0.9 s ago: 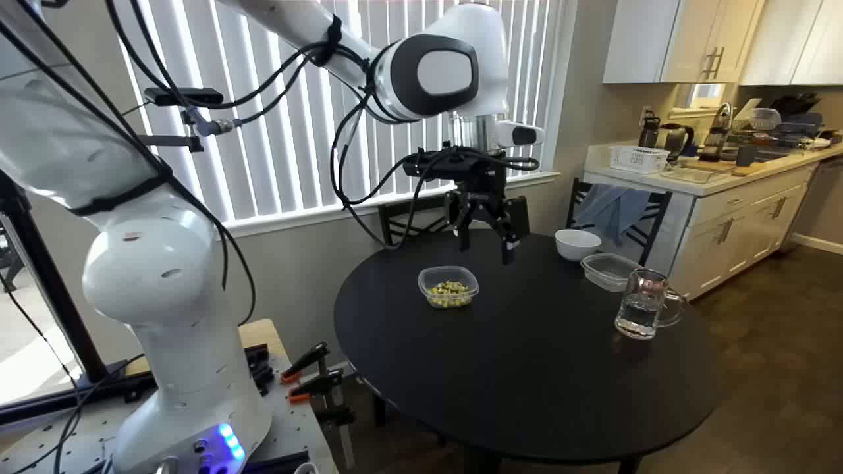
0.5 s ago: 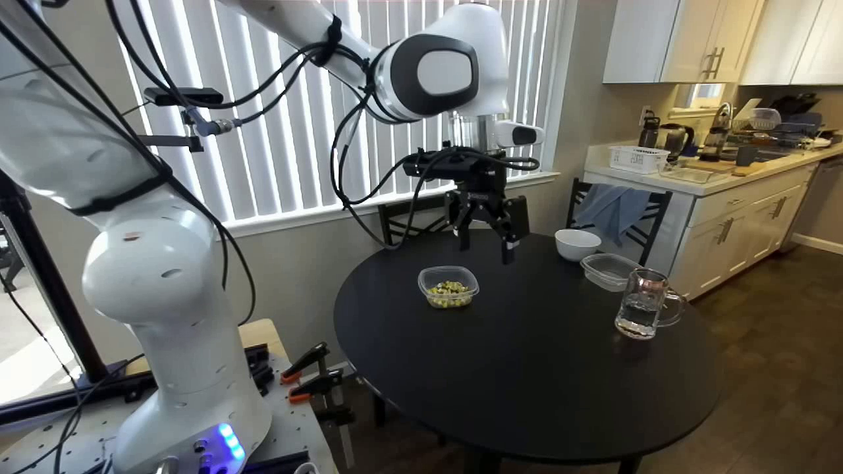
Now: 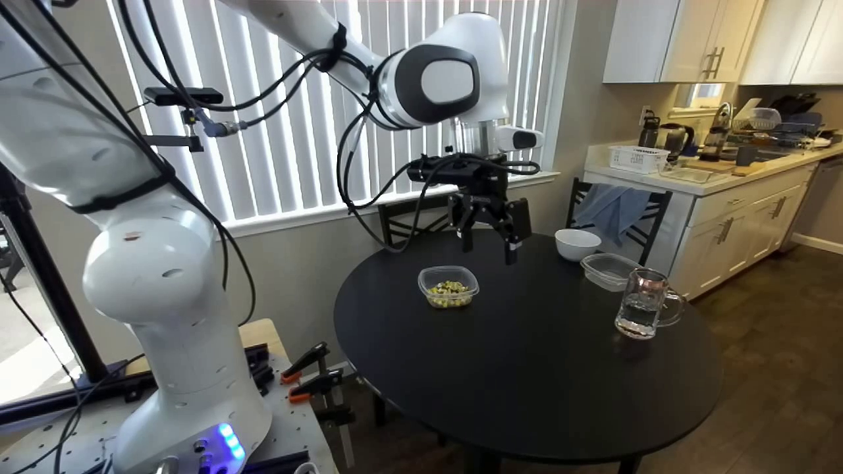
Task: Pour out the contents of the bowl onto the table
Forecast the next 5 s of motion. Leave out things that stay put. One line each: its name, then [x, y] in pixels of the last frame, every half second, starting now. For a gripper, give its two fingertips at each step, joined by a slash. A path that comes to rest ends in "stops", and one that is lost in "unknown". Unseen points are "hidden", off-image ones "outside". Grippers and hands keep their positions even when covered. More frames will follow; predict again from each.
clear plastic bowl: [448, 287] [448, 287] [448, 287] [448, 287] [448, 287] [448, 287] [448, 287] [448, 287] [447, 287] [448, 285] [473, 281]
pile of yellow wrapped candies: [449, 295] [449, 295] [449, 295] [449, 295] [449, 295] [449, 295] [449, 295] [449, 295] [448, 294] [449, 291] [475, 288]
gripper: [509, 263]/[470, 252] [515, 275]/[487, 263] [500, 300]/[482, 282] [494, 288]/[480, 270] [491, 278]/[477, 261] [486, 291]/[475, 272] [465, 302]/[453, 283] [465, 310]/[453, 292] [463, 304]/[456, 295] [464, 298]/[462, 296] [495, 280]/[493, 279]

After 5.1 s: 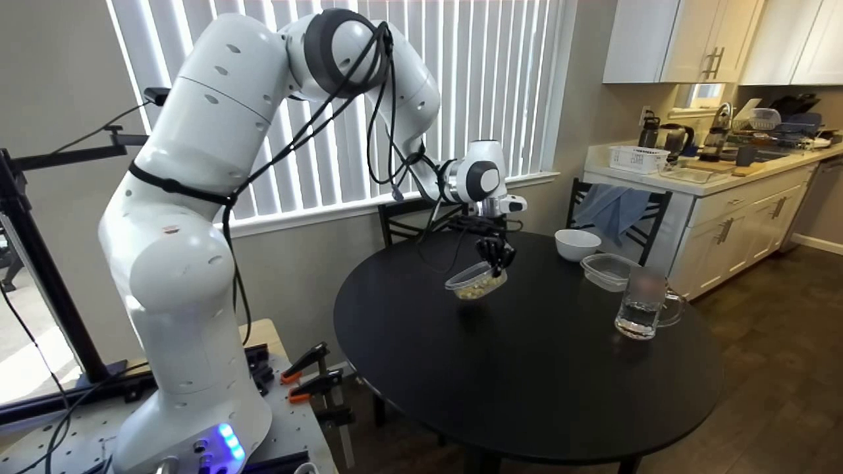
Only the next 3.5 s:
clear plastic bowl: [477, 280] [481, 282] [500, 284] [522, 268] [533, 264] [548, 266] [558, 245] [560, 226]
pile of yellow wrapped candies: [478, 287] [482, 289] [500, 293] [521, 280] [528, 279] [537, 288] [523, 300] [523, 299]
gripper: [497, 278]/[496, 277] [500, 268]/[499, 268] [519, 267]/[518, 268] [535, 245]/[534, 246] [538, 235]/[538, 236] [544, 244]/[543, 245] [545, 226]/[545, 227] [539, 210]/[539, 211]

